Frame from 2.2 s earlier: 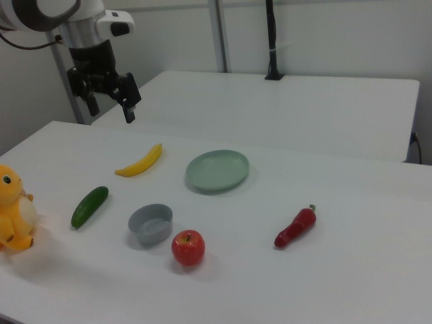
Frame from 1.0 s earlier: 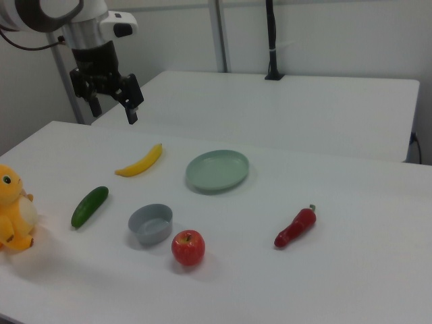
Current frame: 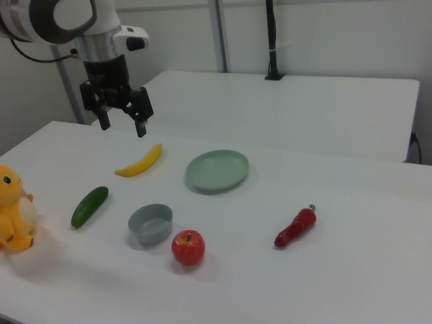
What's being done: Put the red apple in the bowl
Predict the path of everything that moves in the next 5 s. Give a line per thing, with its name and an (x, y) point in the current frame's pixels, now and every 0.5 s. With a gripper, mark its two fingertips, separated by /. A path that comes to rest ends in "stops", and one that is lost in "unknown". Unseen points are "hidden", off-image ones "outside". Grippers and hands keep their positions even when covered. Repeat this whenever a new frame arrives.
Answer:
red apple: (188, 248) (188, 248) (188, 248) (188, 248) (188, 248) (188, 248) (188, 248) (186, 247) (184, 246) (180, 236) (170, 203)
gripper: (141, 135)/(109, 129) (158, 156)/(124, 151) (170, 179)/(137, 174) (178, 199)/(143, 193) (197, 230)/(163, 223) (204, 240)/(171, 234) (203, 242)/(171, 236) (205, 245)/(174, 239) (201, 247)/(175, 243) (197, 240)/(170, 237) (189, 207)/(160, 204)

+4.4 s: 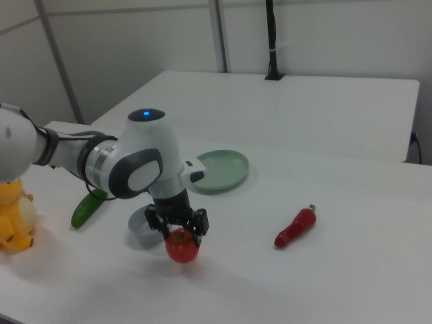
red apple: (182, 246) (173, 212) (163, 179) (154, 164) (145, 170) (135, 176) (141, 192) (148, 208) (152, 217) stops
gripper: (199, 245)/(171, 242) (191, 216)/(162, 213) (182, 178)/(153, 175) (170, 157)/(140, 153) (153, 156)/(124, 152) (151, 175)/(124, 171) (162, 202)/(137, 198) (166, 215)/(142, 211) (167, 216)/(139, 210) (162, 202)/(134, 194) (138, 160)/(108, 150)

